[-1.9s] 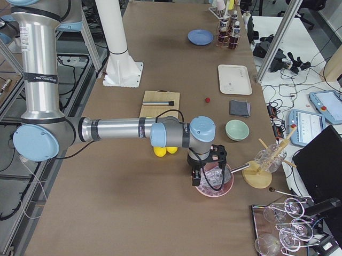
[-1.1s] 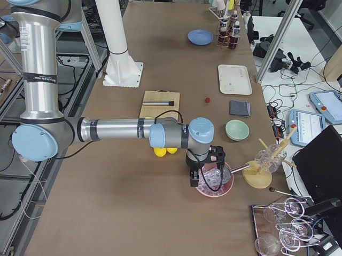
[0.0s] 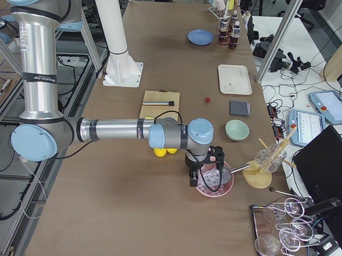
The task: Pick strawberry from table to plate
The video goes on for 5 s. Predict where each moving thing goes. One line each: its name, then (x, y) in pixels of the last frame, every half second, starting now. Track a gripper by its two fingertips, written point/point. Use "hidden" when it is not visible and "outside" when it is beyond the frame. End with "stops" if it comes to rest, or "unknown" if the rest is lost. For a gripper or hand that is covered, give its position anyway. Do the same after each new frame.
robot's left gripper: outside outside outside outside outside (203, 5)/(201, 10) (200, 19)/(198, 23) (198, 28)/(196, 32) (198, 32)/(197, 34) (197, 32)/(197, 33) (202, 28)/(202, 28)
robot's right gripper: (192, 165)/(192, 183) (192, 164)/(192, 183) (192, 164)/(192, 182) (193, 162)/(193, 181) (194, 161)/(194, 179) (196, 154)/(197, 172) (203, 133)/(204, 149) (205, 124)/(206, 139) (206, 119)/(207, 134) stops

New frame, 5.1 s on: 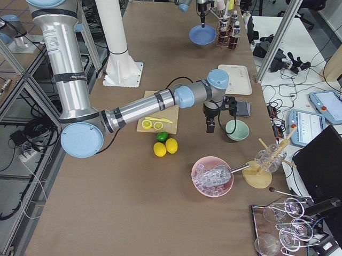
blue plate: (203, 35) (199, 43) (193, 54) (187, 65) (183, 72) (184, 75) stops
robot's left gripper: (203, 28)/(203, 28) (198, 37)/(198, 37) (191, 50)/(191, 50) (181, 60)/(182, 61) (182, 64)/(182, 65) (182, 65)/(182, 66) (183, 58)/(184, 62) (185, 56)/(185, 60) (188, 53)/(188, 57) stops
robot's right gripper: (207, 117)/(208, 132) (210, 114)/(211, 128) (213, 100)/(213, 112) (214, 94)/(214, 106) (212, 94)/(212, 105) (208, 92)/(208, 103) (206, 92)/(206, 103) (207, 93)/(208, 102) (206, 95)/(207, 103) (208, 96)/(208, 103) (208, 98)/(208, 102)

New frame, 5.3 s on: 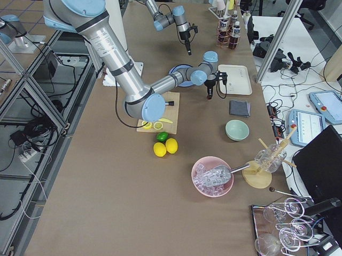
red strawberry: (209, 97) hidden hidden hidden hidden hidden hidden (182, 77) stops
robot's left gripper: (190, 52)/(190, 55) (196, 41)/(196, 45) (201, 29)/(199, 34) (201, 23)/(199, 28) (201, 22)/(198, 27) (201, 22)/(198, 27) (201, 23)/(199, 28) (201, 22)/(198, 27) (200, 16)/(198, 22) (200, 1)/(198, 7) outside/(195, 0)
robot's right gripper: (210, 96)/(210, 99) (211, 85)/(211, 89) (196, 75)/(196, 78) (182, 74)/(182, 77) (178, 76)/(179, 78) (181, 76)/(181, 79) (185, 71)/(184, 77) (192, 67)/(191, 76) (197, 81)/(197, 90) (198, 114)/(202, 126) (200, 146)/(201, 163)

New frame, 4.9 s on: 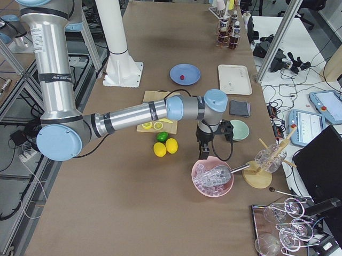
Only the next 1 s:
robot's right gripper: (199, 142)/(201, 158) (202, 161)/(203, 180) (202, 162)/(203, 180)

